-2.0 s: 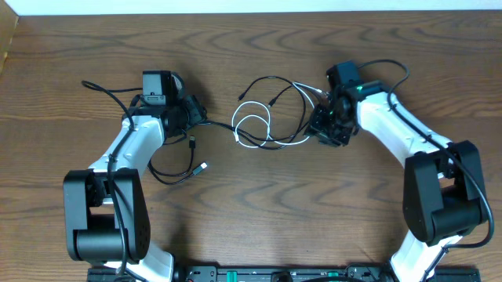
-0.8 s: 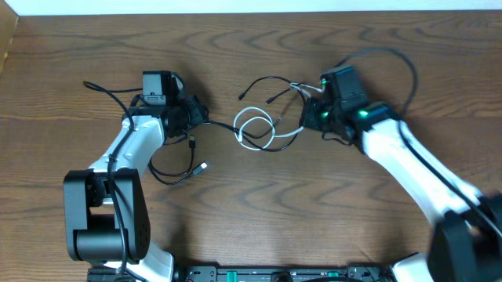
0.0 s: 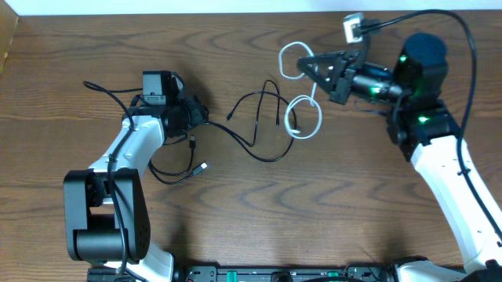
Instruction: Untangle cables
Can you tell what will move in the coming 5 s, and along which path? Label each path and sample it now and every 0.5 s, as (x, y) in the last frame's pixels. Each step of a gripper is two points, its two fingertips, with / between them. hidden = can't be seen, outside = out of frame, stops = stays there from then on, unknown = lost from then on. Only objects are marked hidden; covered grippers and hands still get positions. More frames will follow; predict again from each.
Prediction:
white USB cable: (302, 94) (307, 92) (378, 88) (399, 99) (378, 96) (396, 103) (437, 122) (468, 141) (468, 145) stops
robot's left gripper: (193, 118)/(208, 110) (193, 118)/(208, 110) (193, 118)/(208, 110) (193, 118)/(208, 110) (193, 118)/(208, 110) (193, 118)/(208, 110) (193, 118)/(208, 110) (193, 118)/(208, 110) (193, 118)/(208, 110) (193, 118)/(208, 110) (195, 114)/(196, 113)
robot's right gripper: (299, 63)/(299, 63) (322, 59)/(322, 59) (393, 58)/(393, 58) (419, 61)/(419, 61) (400, 69)/(400, 69) (405, 61)/(405, 61) (469, 75)/(469, 75) outside (492, 90)/outside (441, 106)/(441, 106) (367, 106)/(367, 106)

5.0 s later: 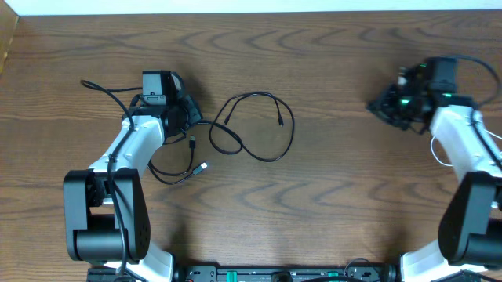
robot's left gripper: (195, 114)/(196, 113) (186, 119)/(187, 118) (173, 122)/(175, 120) (173, 122)/(175, 120) (172, 122)/(175, 120) (172, 122)/(175, 120) (172, 122)/(175, 120) (172, 122)/(175, 120) (172, 122)/(175, 120) (170, 123)/(174, 120) (163, 124)/(167, 121)
robot's right gripper: (367, 106)/(367, 106) (282, 102)/(297, 102) (240, 124)/(254, 119) (232, 147)/(245, 148) (221, 143)/(232, 147) (216, 150)/(226, 156) (210, 163)/(223, 170) (203, 142)/(214, 145) (215, 137)/(224, 135) (205, 125)/(214, 119) (197, 143)/(206, 123)

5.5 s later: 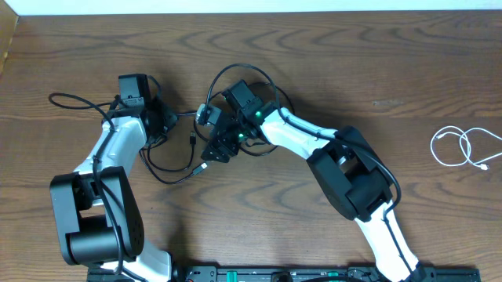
black cable with dark plug: (206, 126) (206, 129) (207, 131) (207, 131) (209, 129) (208, 127) (207, 129) (207, 130) (215, 126) (219, 124) (218, 122)
robot's left gripper: (164, 124)/(168, 121) (164, 125)/(169, 121) (176, 124)/(182, 118) (192, 134)/(199, 130) (198, 129)/(199, 129) (207, 123)/(208, 123) (199, 129)/(210, 124) (181, 144)/(198, 136) (200, 141)/(211, 136) (214, 134)/(215, 133) (209, 126)/(209, 125)
robot's right gripper: (204, 157)/(213, 138) (214, 166)/(222, 153) (230, 139)/(240, 132) (226, 131)/(238, 125) (226, 131)/(239, 126) (224, 128)/(234, 123) (207, 147)/(220, 136) (216, 150)/(223, 144) (219, 150)/(224, 147) (220, 147)/(228, 143) (218, 135)/(227, 130)

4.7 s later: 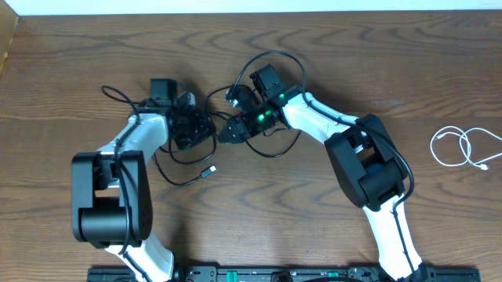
robot's left gripper: (213, 131)/(214, 130) (211, 125)/(212, 124) (213, 124)/(214, 123) (194, 121)/(203, 113) (179, 124)/(189, 116) (176, 130)/(184, 117) (174, 125)/(182, 111) (182, 120)/(188, 109) (184, 116)/(184, 115) (172, 123)/(182, 108) (178, 113)/(187, 101)
robot's right gripper: (219, 139)/(229, 134) (218, 137)/(226, 132) (207, 143)/(209, 143) (216, 142)/(216, 142) stops

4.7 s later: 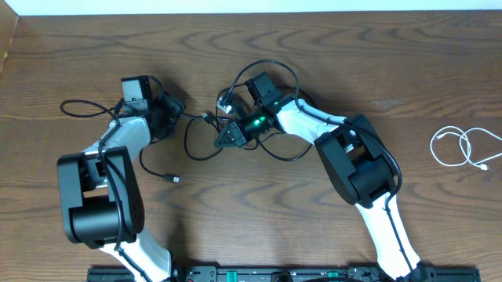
black cable with dark plug: (228, 122) (228, 121) (227, 125) (233, 97) (228, 158) (228, 183) stops
black cable with silver plug: (227, 132) (227, 128) (221, 132) (201, 129) (218, 141) (224, 146) stops
robot's left gripper: (171, 120)/(182, 104) (184, 110)/(185, 109) (176, 125)/(177, 124) (171, 126)/(172, 125) (171, 125)/(172, 125) (171, 125)/(171, 125) (171, 126)/(171, 125) (171, 126)/(171, 125) (171, 126)/(172, 124) (171, 126)/(172, 124) (170, 130)/(178, 116)
robot's right gripper: (216, 144)/(216, 144) (215, 145)/(215, 145) (216, 138)/(216, 138) (219, 93)/(219, 93) (237, 83)/(239, 79) (245, 97)/(253, 90) (221, 145)/(230, 138) (213, 156)/(215, 156) (208, 155)/(218, 158) (206, 151)/(211, 152) (211, 151)/(211, 151)

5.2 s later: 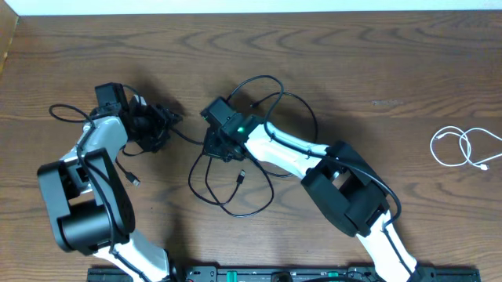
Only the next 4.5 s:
black cable with dark plug: (230, 179) (233, 175) (232, 178) (232, 173) (230, 166) (230, 166) (228, 163) (223, 155) stops
robot's left gripper: (169, 135)/(181, 118) (181, 144)/(195, 128) (196, 134)/(210, 120) (189, 135)/(202, 120) (204, 130)/(216, 125) (224, 129)/(233, 133) (234, 133)/(235, 133) (219, 104)/(219, 104) (217, 99)/(218, 98) (215, 97)/(215, 96)
robot's right gripper: (213, 151)/(213, 151) (216, 135)/(216, 135) (209, 146)/(209, 146) (219, 133)/(219, 133) (231, 111)/(231, 111) (231, 112)/(231, 112) (229, 108)/(232, 108) (239, 110)/(238, 109) (208, 141)/(210, 137) (200, 137)/(203, 134)

